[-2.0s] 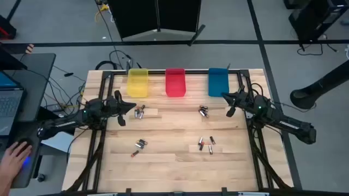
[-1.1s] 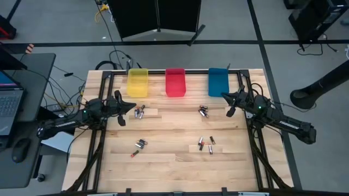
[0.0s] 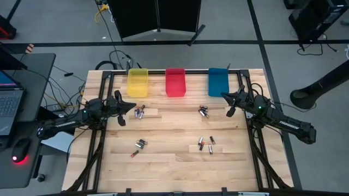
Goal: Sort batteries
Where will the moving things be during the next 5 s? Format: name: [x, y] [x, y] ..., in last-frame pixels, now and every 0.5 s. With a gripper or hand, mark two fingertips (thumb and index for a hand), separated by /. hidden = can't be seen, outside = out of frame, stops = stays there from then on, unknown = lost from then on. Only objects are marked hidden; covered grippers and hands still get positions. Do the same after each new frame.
robot's right gripper: [221, 94]/[221, 93] [221, 94]/[221, 93] [223, 91]/[223, 90] [219, 90]/[220, 90] [205, 90]/[205, 89] [201, 101]/[201, 101] [209, 111]/[210, 110] [208, 120]/[211, 116] [207, 118]/[211, 114] stops

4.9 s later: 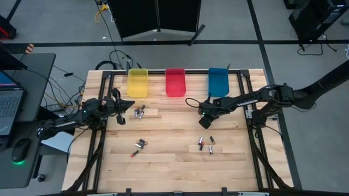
black and copper battery: hidden hidden hidden hidden [168, 111] [168, 111] [167, 111] [167, 111] [167, 111] [166, 101] hidden
robot's left gripper: [135, 102]/[135, 103] [133, 100]/[133, 100] [134, 105]/[134, 105] [138, 105]/[138, 107] [145, 101]/[145, 105] [160, 105]/[160, 110] [169, 109]/[169, 115] [170, 110]/[170, 114] [169, 110]/[169, 112] [168, 101]/[168, 103] [143, 78]/[143, 79]
robot's right gripper: [208, 118]/[209, 116] [209, 119]/[210, 118] [212, 119]/[214, 118] [189, 115]/[190, 114] [170, 113]/[171, 111] [168, 114]/[168, 112] [168, 113]/[168, 111] [168, 114]/[168, 112] [168, 113]/[168, 109] [169, 113]/[170, 106] [179, 110]/[179, 109]

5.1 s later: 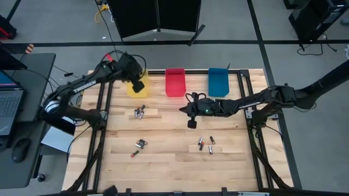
hand on the left: outside [119, 189]/[116, 179] [122, 185]/[118, 175] [124, 183]/[120, 171] [124, 182]/[119, 170] outside outside outside outside outside outside
robot's left gripper: [139, 76]/[140, 77] [141, 74]/[141, 76] [139, 79]/[139, 80] [141, 78]/[141, 81] [138, 73]/[139, 78] [141, 80]/[142, 81] [139, 105]/[139, 105] [134, 113]/[137, 114] [132, 113]/[138, 115] stops

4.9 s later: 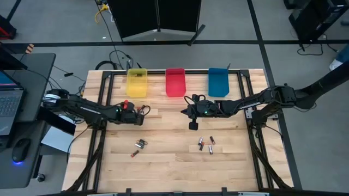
hand on the left: outside outside outside outside [157, 195]/[154, 189] [157, 194]/[153, 185] [158, 193]/[154, 182] [158, 192]/[156, 181] [160, 192]/[159, 181] [165, 193]/[166, 185] outside
robot's left gripper: [131, 113]/[137, 115] [130, 113]/[132, 114] [135, 107]/[136, 108] [160, 84]/[160, 86] [174, 81]/[174, 83] [173, 81]/[173, 82] [172, 84]/[172, 86] [172, 81]/[172, 85] [174, 75]/[175, 79] [181, 72]/[181, 73] [182, 78]/[182, 78]
robot's right gripper: [181, 112]/[181, 112] [181, 112]/[181, 112] [181, 112]/[181, 112] [183, 114]/[183, 114] [190, 117]/[190, 117] stops

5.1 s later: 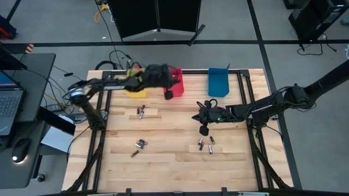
robot's left gripper: [179, 82]/[179, 82] [165, 100]/[165, 100] [162, 103]/[162, 103] stops
robot's right gripper: [192, 118]/[192, 118] [198, 130]/[198, 129] [202, 151]/[205, 145] [200, 153]/[205, 141] [200, 152]/[205, 140] [201, 150]/[205, 139] [201, 149]/[205, 139] [202, 149]/[205, 141] [202, 151]/[204, 143] [205, 132]/[209, 125] [213, 93]/[215, 86]

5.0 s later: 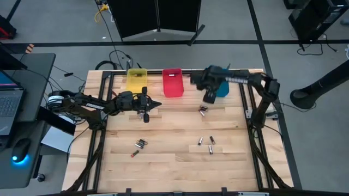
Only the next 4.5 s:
robot's left gripper: [162, 104]/[162, 104] [162, 104]/[162, 104] [162, 104]/[162, 104] [162, 104]/[162, 104] [162, 104]/[162, 104] [162, 104]/[162, 104] [162, 104]/[162, 104] [164, 108]/[164, 108] [163, 116]/[163, 116] [147, 129]/[147, 129]
robot's right gripper: [213, 93]/[215, 86] [213, 84]/[214, 78] [216, 86]/[217, 80] [215, 86]/[216, 79] [216, 85]/[218, 78] [213, 84]/[216, 76] [216, 84]/[220, 78] [211, 81]/[211, 81] [196, 97]/[196, 97] [188, 117]/[188, 117]

